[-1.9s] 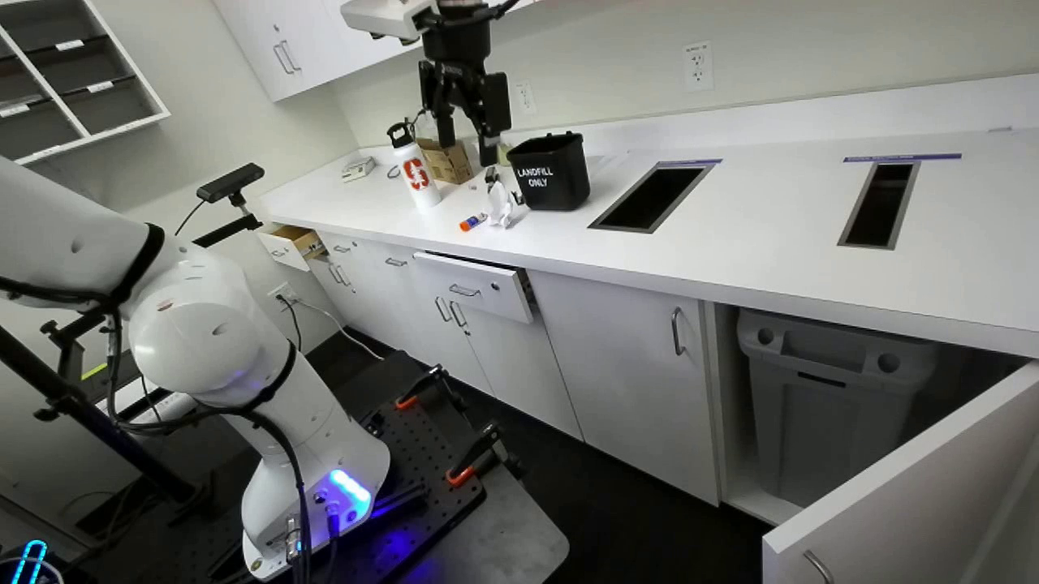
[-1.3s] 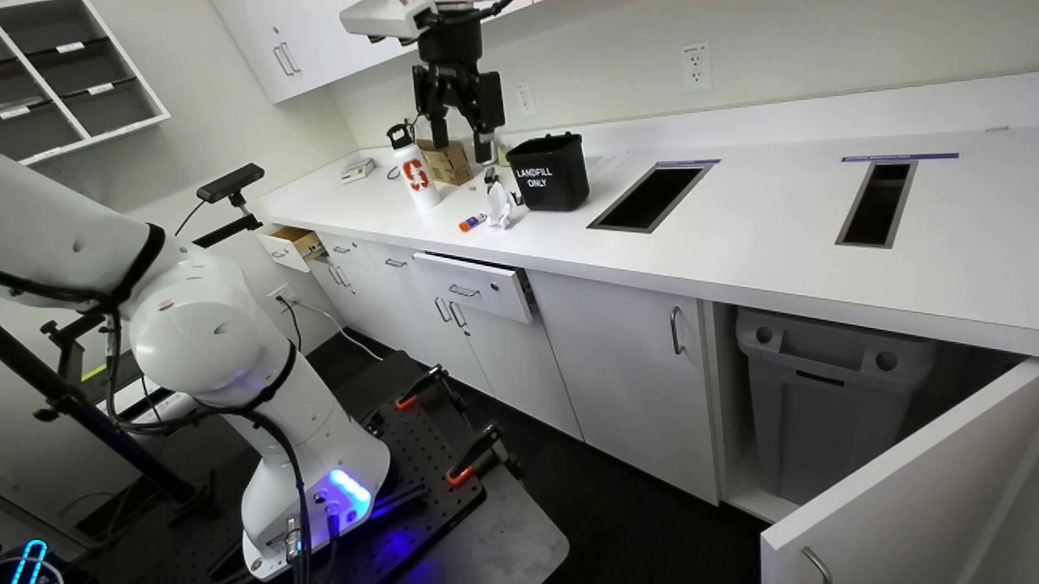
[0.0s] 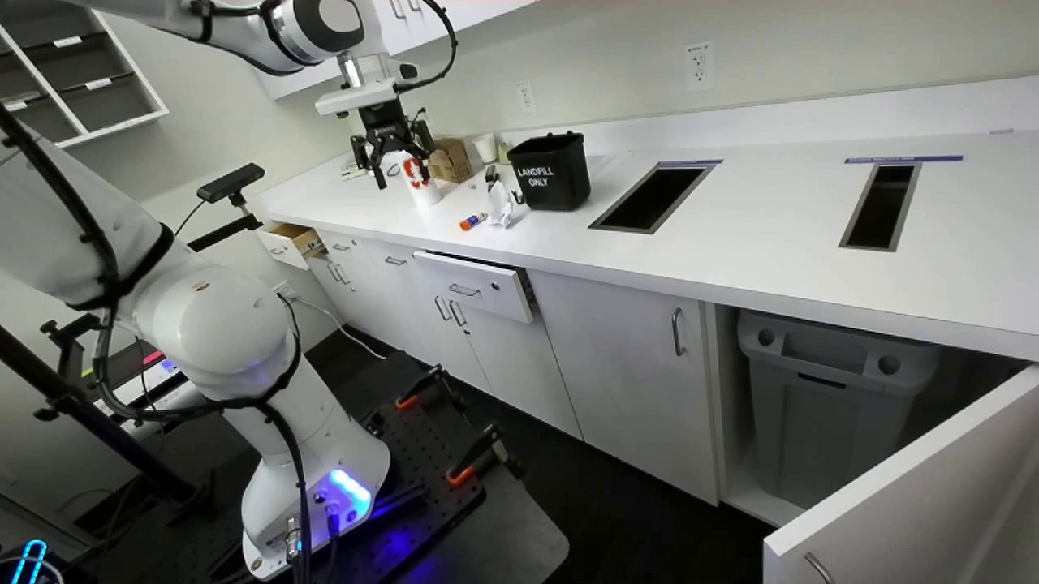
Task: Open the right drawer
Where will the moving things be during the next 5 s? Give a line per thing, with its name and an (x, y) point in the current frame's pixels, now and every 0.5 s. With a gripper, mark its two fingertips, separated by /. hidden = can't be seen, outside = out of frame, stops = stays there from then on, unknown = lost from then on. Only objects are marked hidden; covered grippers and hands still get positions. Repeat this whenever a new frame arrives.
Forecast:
gripper: (426, 179)/(386, 187) (393, 195)/(353, 206) (355, 216)/(316, 232) (363, 220)/(327, 241) (373, 251)/(348, 281) (379, 276)/(356, 305) (383, 272)/(365, 305) (383, 284)/(380, 317) (386, 287)/(386, 320) (402, 280)/(409, 312) (423, 289)/(433, 315)

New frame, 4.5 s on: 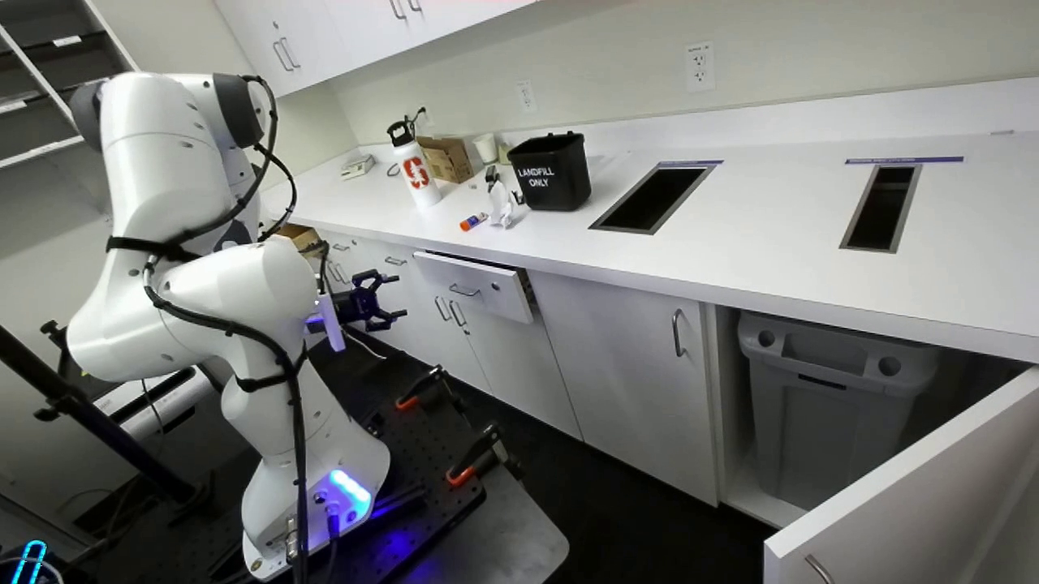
white drawer with metal handle: (474, 286) (474, 286) (474, 286) (474, 286) (474, 286) (474, 286) (473, 286) (468, 289) (456, 300) (446, 308) (443, 311)
gripper: (400, 280)/(406, 311) (422, 288)/(432, 315) (428, 291)/(438, 316) (434, 285)/(445, 310) (451, 279)/(461, 304) (456, 276)/(465, 295) (461, 284)/(464, 290) (453, 292)/(455, 294) (427, 314)/(428, 316) (409, 329)/(411, 331) (402, 331)/(404, 335)

